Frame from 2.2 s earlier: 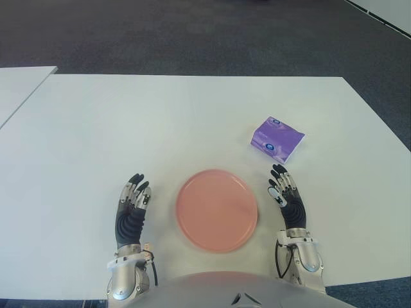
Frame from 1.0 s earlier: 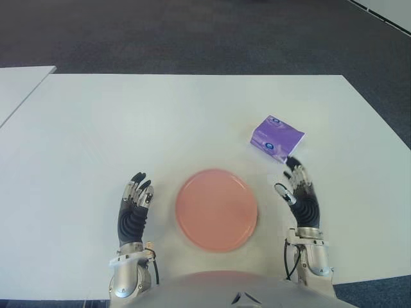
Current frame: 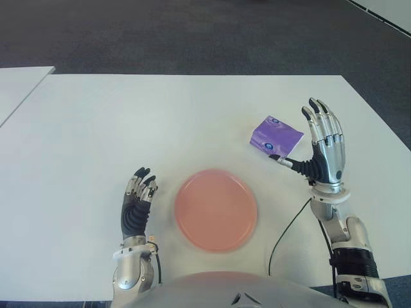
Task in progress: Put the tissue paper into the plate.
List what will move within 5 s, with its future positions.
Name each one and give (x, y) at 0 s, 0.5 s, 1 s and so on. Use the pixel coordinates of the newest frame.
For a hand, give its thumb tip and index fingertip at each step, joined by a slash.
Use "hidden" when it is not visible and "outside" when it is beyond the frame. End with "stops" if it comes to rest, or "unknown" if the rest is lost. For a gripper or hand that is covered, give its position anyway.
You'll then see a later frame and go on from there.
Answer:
right robot hand: (269, 156)/(303, 107) (256, 148)/(281, 103) (254, 143)/(277, 101) (252, 139)/(273, 99) (251, 139)/(269, 101) (251, 143)/(268, 108) (251, 148)/(268, 115) (253, 149)/(269, 117) (256, 147)/(269, 117) (259, 145)/(270, 116) (261, 142)/(273, 114)

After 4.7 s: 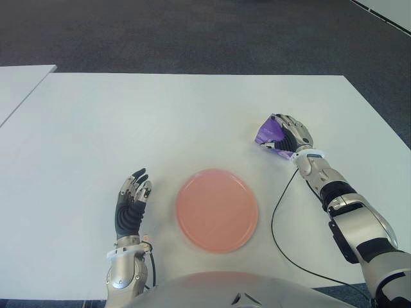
right robot hand: (260, 144)/(271, 116) (262, 142)/(274, 113) (263, 139)/(277, 111) (265, 133)/(280, 105) (263, 134)/(279, 106) (262, 134)/(277, 108) (260, 136)/(274, 109) stops

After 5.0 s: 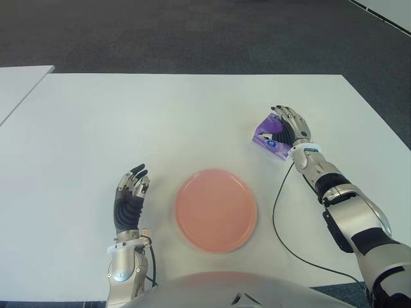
purple tissue pack: (279, 137) (279, 137) (279, 137) (278, 137) (277, 138) (276, 138) (272, 138) (268, 139) (266, 139) (261, 139) (258, 139)
left robot hand: (147, 176)/(144, 164) (144, 178)/(141, 166) (141, 180)/(137, 167) (138, 182)/(135, 169) (137, 185)/(135, 172) (136, 186)/(133, 173) (131, 189)/(129, 174) (123, 195)/(121, 180) (115, 201)/(113, 186) (107, 206)/(106, 190) (103, 207)/(102, 191)
right robot hand: (258, 135)/(271, 108) (257, 139)/(270, 112) (256, 143)/(269, 116) (255, 143)/(269, 117) (253, 145)/(268, 118) (252, 145)/(267, 119) (248, 144)/(263, 119) (243, 144)/(259, 119) (242, 145)/(257, 120) (239, 146)/(252, 120) (237, 147)/(249, 121)

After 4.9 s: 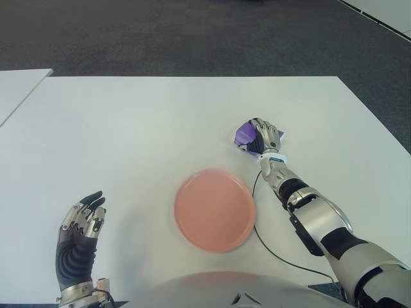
purple tissue pack: (259, 139) (257, 139) (255, 139) (255, 136) (245, 136) (235, 136) (225, 137) (219, 147) (213, 158) (211, 174) (210, 185)
left robot hand: (103, 207)/(101, 192) (106, 205)/(105, 190) (111, 203)/(110, 187) (126, 197)/(125, 183) (131, 194)/(130, 181) (136, 191)/(135, 178) (141, 189)/(139, 176) (142, 185)/(139, 172) (142, 182)/(139, 169) stops
right robot hand: (238, 147)/(249, 121) (236, 147)/(247, 121) (236, 148)/(245, 122) (238, 151)/(241, 122) (235, 153)/(235, 121) (232, 154)/(229, 121) (229, 155)/(223, 121) (228, 166)/(219, 130) (228, 177)/(216, 139) (229, 194)/(215, 156) (229, 203)/(213, 166)

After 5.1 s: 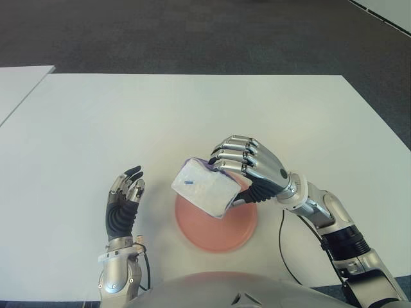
purple tissue pack: (209, 187) (214, 193) (218, 196) (218, 197) (217, 196) (210, 208) (205, 217) (203, 220) (201, 222) stops
right robot hand: (229, 205)/(212, 167) (233, 212)/(216, 173) (236, 215)/(219, 177) (237, 216)/(219, 179) (233, 217)/(217, 179) (231, 220)/(210, 169) (232, 222)/(207, 164) (233, 223)/(208, 164) (235, 224)/(209, 165) (239, 196)/(221, 138) (254, 178)/(243, 137)

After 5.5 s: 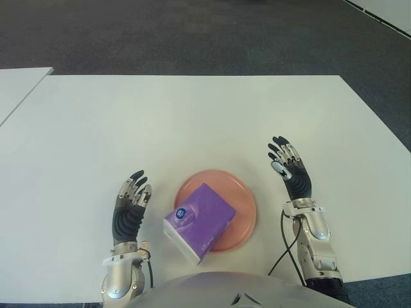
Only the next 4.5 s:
left robot hand: (150, 185)/(143, 171) (153, 188)/(145, 174) (156, 193)/(149, 180) (159, 186)/(148, 173) (160, 182)/(146, 167) (160, 180)/(148, 166) (159, 182)/(148, 168) (156, 186)/(146, 172) (156, 189)/(145, 174) (157, 190)/(145, 176)
right robot hand: (272, 163)/(268, 144) (270, 178)/(269, 162) (268, 180)/(268, 164) (265, 180)/(264, 163) (263, 181)/(264, 163) (263, 181)/(268, 165) (261, 184)/(269, 169) (259, 187)/(269, 173) (259, 188)/(269, 175) (259, 187)/(268, 177)

